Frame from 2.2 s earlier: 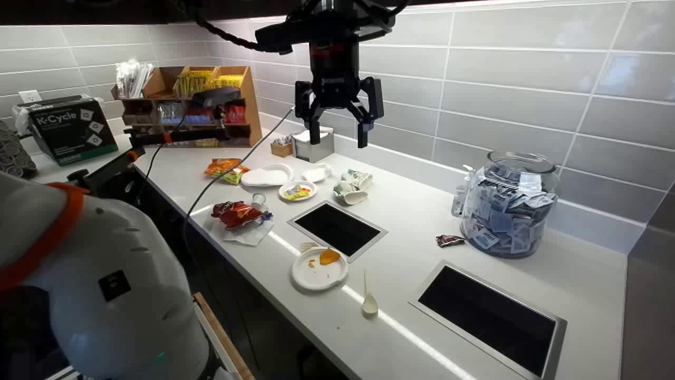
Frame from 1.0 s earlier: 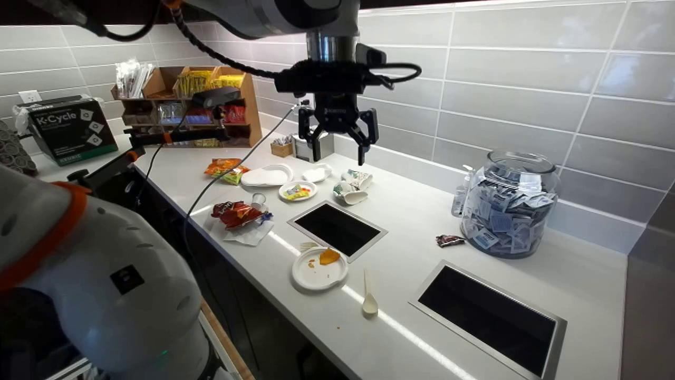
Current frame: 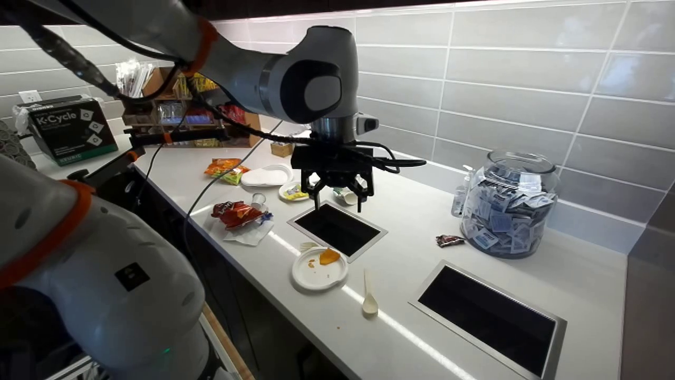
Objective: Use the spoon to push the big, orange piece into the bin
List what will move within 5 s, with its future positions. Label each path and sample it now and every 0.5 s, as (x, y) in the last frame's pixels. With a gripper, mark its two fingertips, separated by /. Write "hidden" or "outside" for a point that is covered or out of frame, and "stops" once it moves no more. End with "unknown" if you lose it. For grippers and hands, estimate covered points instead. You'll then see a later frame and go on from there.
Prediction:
gripper: (359, 210)/(320, 209) (364, 216)/(326, 216) (370, 231)/(333, 229) (373, 246)/(337, 243) (380, 260)/(344, 258) (381, 275)/(346, 272) (376, 281)/(342, 278) (376, 280)/(342, 278) (379, 283)/(345, 282) (377, 284)/(355, 284) (367, 278)/(365, 278)

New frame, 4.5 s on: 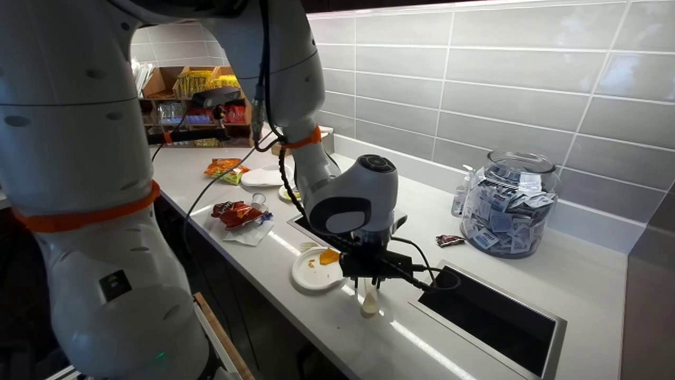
cream plastic spoon: (369, 298) (369, 298) (369, 298) (369, 298) (369, 298) (366, 293) (355, 280) (345, 268) (319, 253) (310, 253) (306, 254)
gripper: (376, 284)/(356, 284) (367, 278)/(366, 278) (374, 278)/(361, 278) (384, 281)/(352, 280) (380, 286)/(354, 285) (372, 286)/(365, 286) (372, 282)/(367, 282) (352, 264)/(347, 264) (317, 243)/(312, 243) (306, 244)/(302, 244) (300, 245)/(296, 246)

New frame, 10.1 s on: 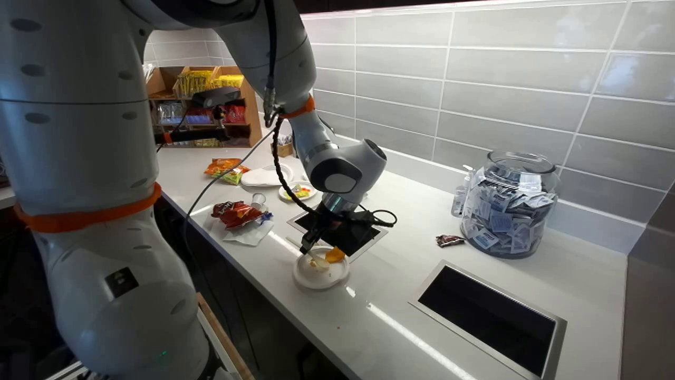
cream plastic spoon: (314, 261) (314, 260) (317, 256) (320, 252) (321, 250) (323, 246) (325, 242) (326, 240) (327, 233) stops
gripper: (305, 250)/(303, 252) (305, 250)/(303, 253) (307, 247)/(305, 249) (309, 244)/(307, 246) (311, 243)/(309, 245) (312, 239)/(311, 242) (315, 237)/(314, 239) (315, 235)/(314, 238) (316, 228)/(315, 230) (318, 221)/(315, 223) (322, 225)/(318, 227)

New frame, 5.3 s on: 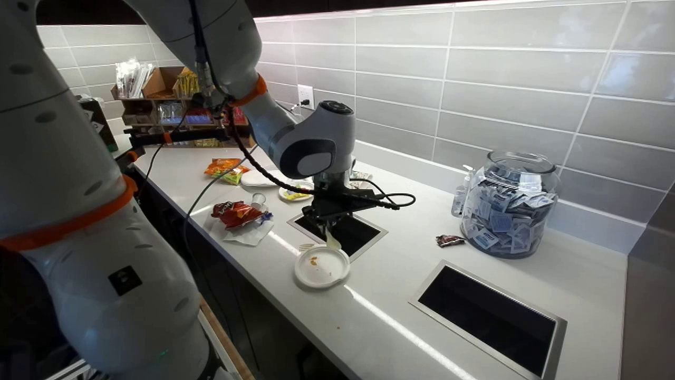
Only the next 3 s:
cream plastic spoon: (330, 237) (332, 252) (329, 264) (327, 274) stops
gripper: (328, 231)/(323, 232) (334, 246)/(329, 246) (328, 257)/(323, 257) (331, 260)/(313, 260) (339, 247)/(307, 245) (339, 228)/(308, 221) (333, 219)/(303, 209)

